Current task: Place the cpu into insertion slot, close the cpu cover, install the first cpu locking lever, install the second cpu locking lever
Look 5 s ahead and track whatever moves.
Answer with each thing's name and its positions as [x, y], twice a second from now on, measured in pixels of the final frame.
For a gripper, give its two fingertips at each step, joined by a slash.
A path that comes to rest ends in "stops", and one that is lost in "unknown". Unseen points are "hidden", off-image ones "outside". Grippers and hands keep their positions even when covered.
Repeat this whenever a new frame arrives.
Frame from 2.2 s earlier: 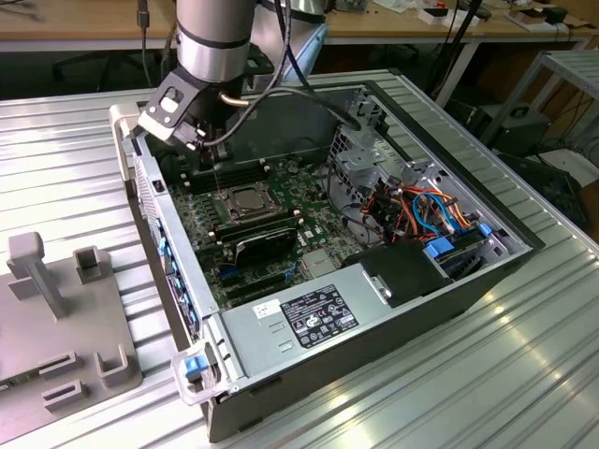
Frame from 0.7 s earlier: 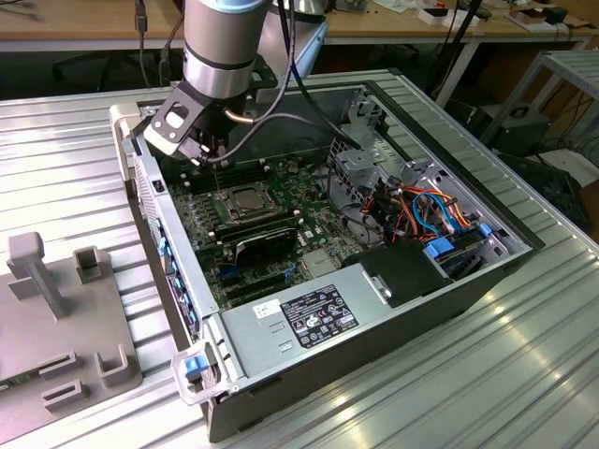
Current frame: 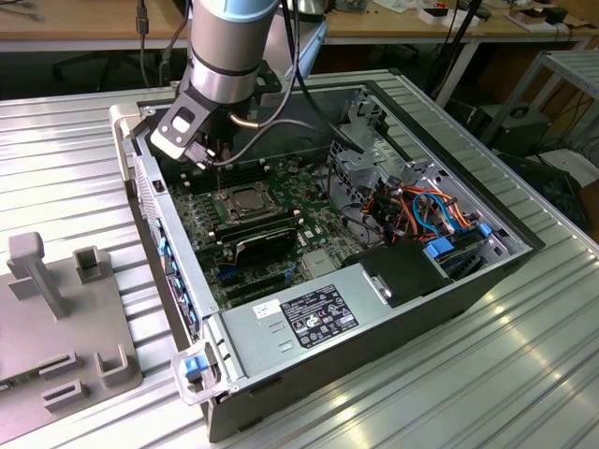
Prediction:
metal cpu locking lever: [219, 181] [219, 182] [222, 183] [227, 185] [228, 186] [229, 186] [230, 187] [230, 187] stops
gripper: [211, 170]/[211, 169] [210, 169]/[210, 169] [213, 171]/[212, 171] [219, 171]/[219, 170] [227, 171]/[227, 171] [228, 176]/[228, 175] [228, 178]/[228, 177] [228, 182]/[228, 181] [232, 181]/[232, 181] [236, 180]/[236, 180] [239, 179]/[239, 178]

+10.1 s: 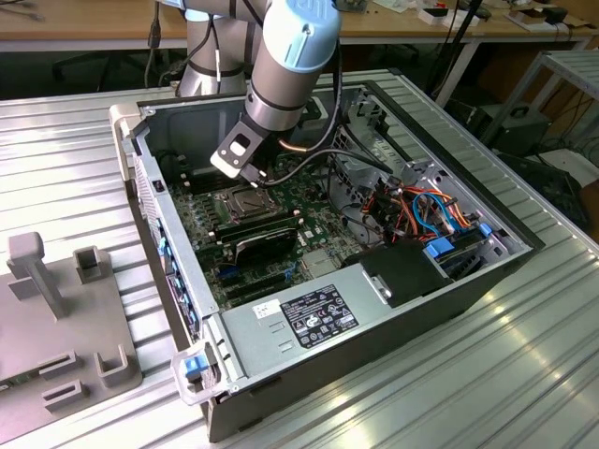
metal cpu locking lever: [239, 189] [239, 189] [239, 189] [239, 189] [239, 189] [236, 187] [232, 184] stops
gripper: [248, 179]/[248, 179] [248, 180]/[248, 179] [249, 180]/[249, 180] [249, 181]/[249, 181] [249, 181]/[249, 181] [249, 180]/[249, 180] [250, 177]/[250, 177] [251, 179]/[251, 179] [250, 181]/[250, 181] [234, 186]/[233, 186] [226, 187]/[226, 186]

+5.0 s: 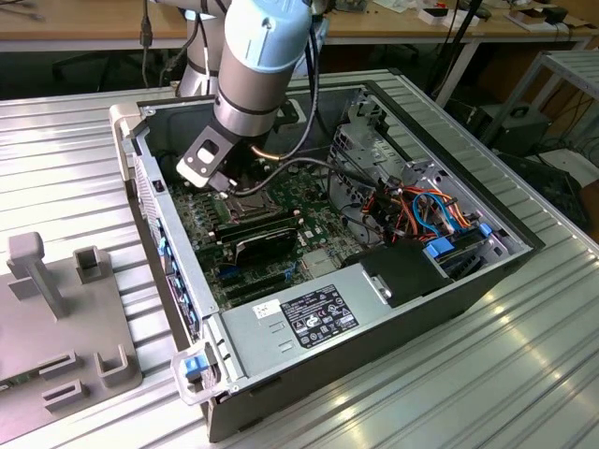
gripper: [226, 187]/[226, 186] [225, 181]/[225, 181] [221, 183]/[221, 182] [216, 184]/[216, 184] [214, 183]/[214, 183] [213, 182]/[213, 181] [212, 182]/[212, 182] [211, 182]/[211, 182] [213, 181]/[213, 181] [216, 181]/[216, 180] [224, 179]/[224, 179]

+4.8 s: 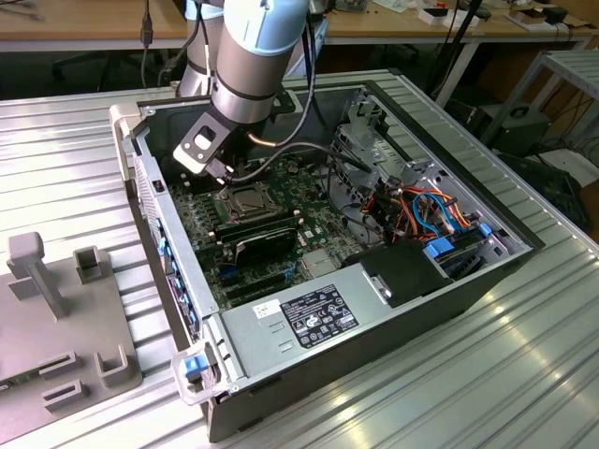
gripper: [221, 180]/[221, 179] [225, 179]/[225, 179] [228, 179]/[228, 179] [230, 179]/[230, 179] [232, 178]/[232, 178] [232, 179]/[232, 178] [233, 179]/[233, 178] [234, 179]/[233, 179] stops

